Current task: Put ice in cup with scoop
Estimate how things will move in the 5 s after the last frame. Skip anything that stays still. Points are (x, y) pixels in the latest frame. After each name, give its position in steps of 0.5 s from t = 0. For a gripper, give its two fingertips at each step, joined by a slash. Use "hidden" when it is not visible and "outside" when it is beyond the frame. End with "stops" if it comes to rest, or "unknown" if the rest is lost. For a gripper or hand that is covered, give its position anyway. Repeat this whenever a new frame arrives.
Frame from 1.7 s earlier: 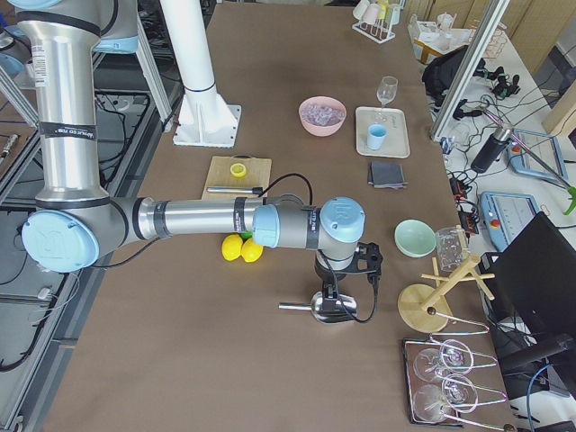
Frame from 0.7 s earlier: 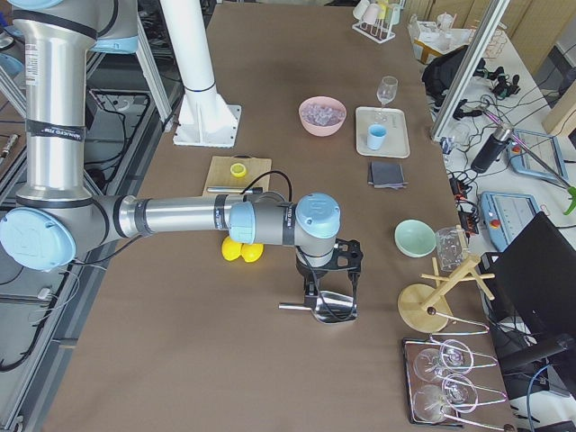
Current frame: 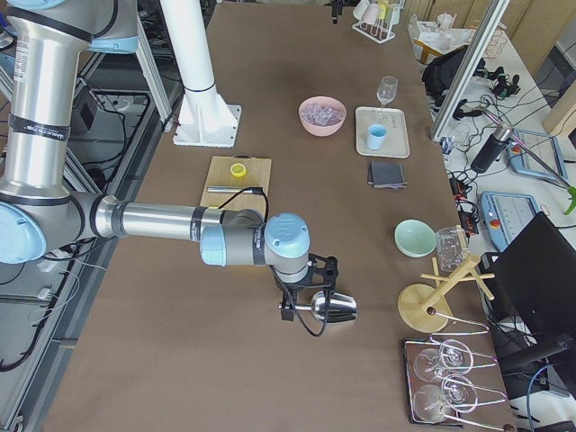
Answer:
metal scoop: (327, 308) (327, 308) (327, 308) (327, 308) (327, 308) (327, 309) (330, 303) (345, 263) (361, 214) (361, 176) (346, 152)
robot's left gripper: (340, 17)/(335, 25) (339, 32)/(331, 41) (347, 38)/(334, 46) (347, 46)/(333, 52) (343, 62)/(327, 66) (335, 80)/(317, 81) (335, 91)/(317, 91) (340, 100)/(322, 99) (341, 102)/(323, 99) (339, 102)/(321, 100) (336, 106)/(317, 104)
robot's right gripper: (296, 281)/(291, 313) (296, 300)/(289, 331) (295, 293)/(288, 323) (293, 288)/(287, 316) (290, 291)/(285, 318) (289, 299)/(285, 318) (289, 299)/(288, 306) (305, 264)/(305, 270) (326, 213)/(328, 219) (327, 183)/(331, 187) (319, 148)/(324, 151)

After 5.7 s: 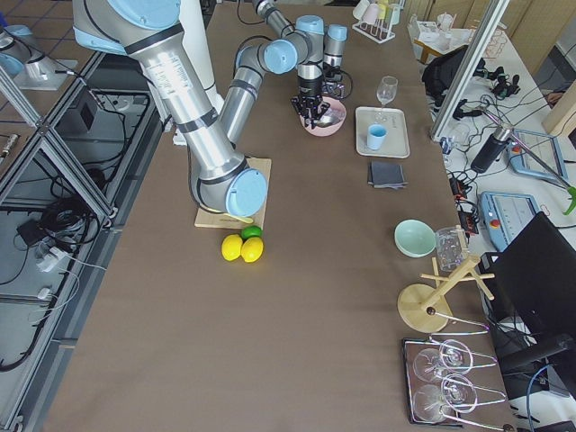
robot's right gripper: (307, 127)/(312, 128) (308, 114)/(313, 115) (308, 116)/(313, 117) (306, 116)/(311, 116) (304, 116)/(310, 116) (311, 119)/(316, 119) (312, 128)/(317, 128) (313, 135)/(318, 136) (313, 134)/(318, 135) (310, 133)/(314, 134) (307, 130)/(311, 132)

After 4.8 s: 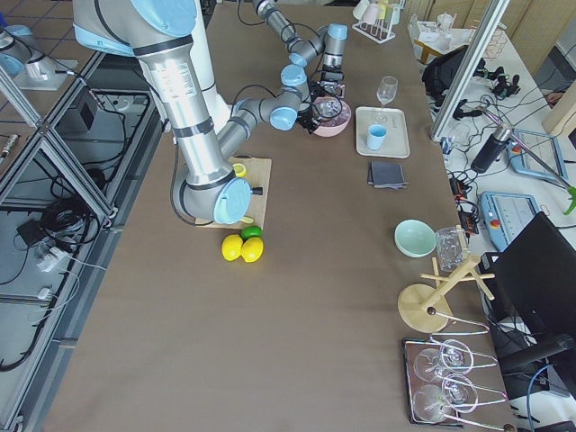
metal scoop: (325, 112) (337, 118) (349, 124) (360, 129) (362, 130) (365, 130) (364, 130) (363, 130) (362, 155) (356, 197) (346, 248)
robot's left gripper: (336, 108)/(317, 106) (336, 108)/(317, 106) (336, 107)/(318, 105) (339, 100)/(321, 99) (343, 83)/(326, 84) (351, 61)/(335, 66) (357, 33)/(346, 42) (347, 15)/(344, 24) outside/(332, 6) outside/(328, 4) outside/(327, 4)
robot's right gripper: (306, 131)/(311, 133) (311, 129)/(315, 132) (328, 133)/(332, 137) (335, 142)/(338, 146) (335, 141)/(339, 144) (344, 135)/(348, 137) (345, 133)/(350, 136) (345, 131)/(350, 133) (338, 152)/(342, 155) (324, 188)/(325, 193) (305, 241)/(305, 247)

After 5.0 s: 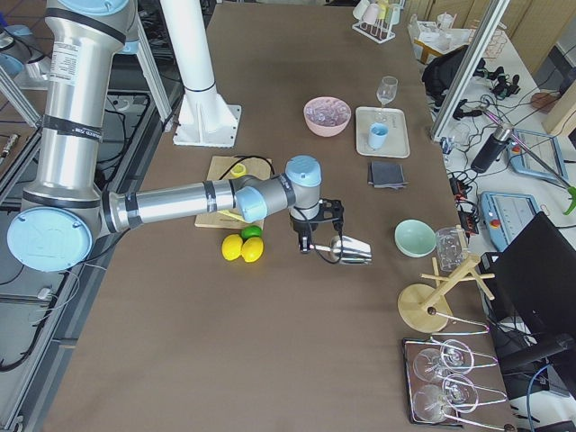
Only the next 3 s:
metal scoop: (346, 251) (338, 276) (333, 286) (329, 291) stops
robot's right gripper: (305, 244)/(305, 250) (298, 276)/(298, 282) (294, 283)/(293, 294) (296, 272)/(294, 301) (295, 272)/(295, 302) (289, 273)/(287, 306) (289, 272)/(286, 305)

